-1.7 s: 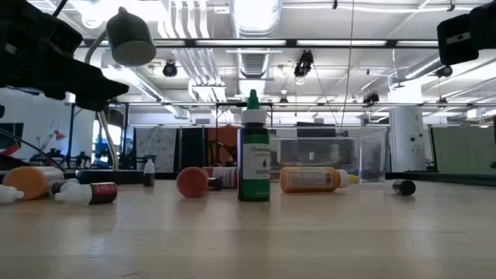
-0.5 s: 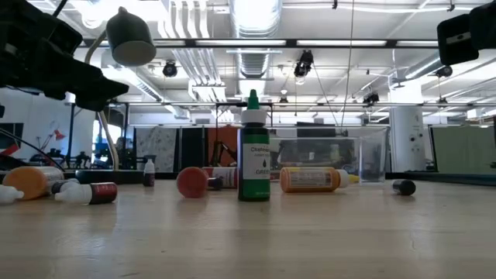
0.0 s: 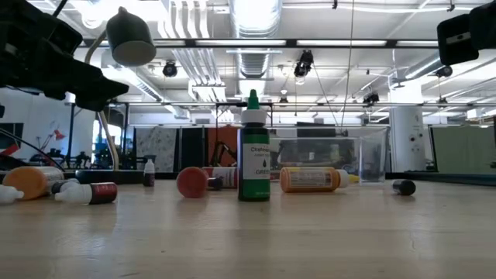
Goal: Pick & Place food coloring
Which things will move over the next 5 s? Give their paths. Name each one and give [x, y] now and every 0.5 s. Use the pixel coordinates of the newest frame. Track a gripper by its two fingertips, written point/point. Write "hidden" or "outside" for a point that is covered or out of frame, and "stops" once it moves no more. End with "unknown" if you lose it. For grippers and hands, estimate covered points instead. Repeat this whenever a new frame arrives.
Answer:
robot's right gripper: outside outside [444, 65]/[425, 100] [373, 110]/[381, 135] [389, 153]/[387, 162] [288, 90]/[280, 97] [299, 107]/[285, 109] [318, 127]/[300, 125] [328, 138]/[312, 135] [282, 112]/[269, 113] [257, 111]/[248, 113]

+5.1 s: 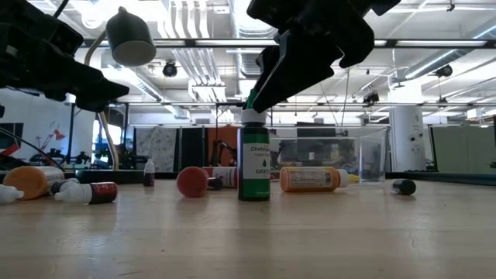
green food coloring bottle: [254, 150] [254, 150] [254, 150] [267, 140] [326, 82] [359, 121] [370, 142] [363, 153] stops
robot's right gripper: [257, 111]/[247, 113] [252, 122]/[245, 123] [256, 118]/[250, 120] [261, 118]/[259, 119] [325, 46]/[329, 49] [358, 107]/[363, 108] [368, 126]/[376, 126] [366, 127]/[375, 127] [351, 100]/[360, 100] [356, 114]/[347, 116] [342, 166]/[334, 157]

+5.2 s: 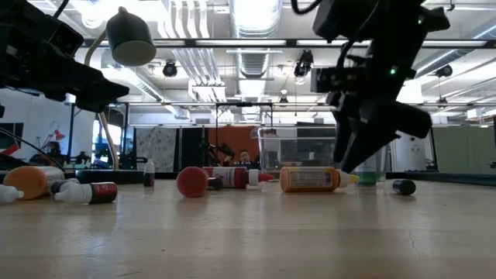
green food coloring bottle: [365, 154] [363, 154] [350, 154] [346, 154] stops
yellow food coloring bottle: [317, 179] [320, 179] [322, 179] [322, 179] [322, 179] [319, 178] [338, 163] [412, 134] hidden hidden hidden
robot's right gripper: [345, 172]/[337, 163] [346, 185]/[338, 176] [349, 173]/[341, 166] [359, 168]/[348, 160] [347, 178]/[342, 168] [347, 189]/[343, 181] [348, 151]/[346, 149] outside outside outside outside

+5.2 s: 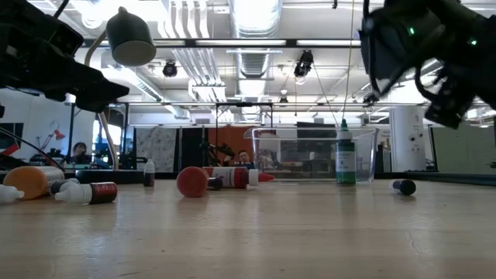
yellow food coloring bottle: hidden hidden hidden hidden hidden hidden [393, 72] [351, 110] [334, 151] [336, 158] [336, 158]
robot's right gripper: outside outside/[491, 78] outside outside outside outside [398, 48]/[403, 50] [344, 90]/[350, 91] [335, 138]/[340, 138] [333, 136]/[340, 136] [309, 100]/[312, 103]

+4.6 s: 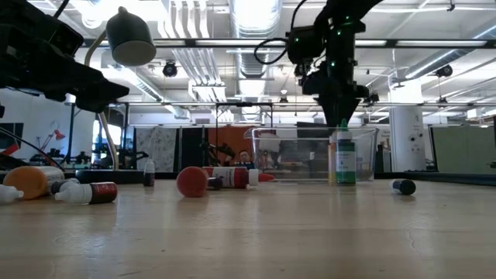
robot's left gripper: [123, 103]/[102, 90] [123, 103]/[102, 90] [123, 103]/[102, 90] [123, 103]/[102, 90] [132, 50]/[121, 14] [137, 53]/[132, 24] [142, 42]/[136, 14] [111, 100]/[133, 79] [62, 136]/[97, 124] [32, 150]/[78, 141] [28, 174]/[69, 166]
robot's right gripper: [332, 131]/[341, 130] [296, 93]/[295, 95] [269, 82]/[261, 83] [258, 80]/[259, 85] [273, 81]/[275, 88] [273, 83]/[275, 88] [273, 84]/[275, 88] [285, 92]/[287, 95] [286, 96]/[288, 97] [256, 84]/[264, 85] [264, 104]/[272, 103]

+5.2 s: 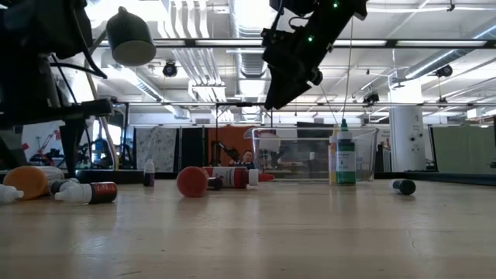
orange food coloring bottle: [34, 182] [64, 169] [94, 155] [163, 61] [188, 10] hidden hidden hidden hidden [259, 87] [270, 115]
small dark bottle with white cap: hidden hidden [109, 183] [169, 185] stops
robot's left gripper: [30, 180]/[67, 173] [40, 180]/[57, 177] [111, 144]/[122, 138] [179, 40]/[185, 35] outside outside outside outside [183, 22]/[190, 7] [161, 71]/[171, 54] [161, 74]/[172, 60]
robot's right gripper: [267, 109]/[276, 108] [266, 110]/[276, 110] [260, 106]/[268, 110] [239, 52]/[241, 64] [225, 2]/[227, 19] outside outside outside [245, 29]/[249, 35] [250, 89]/[257, 92] [261, 119]/[268, 122]

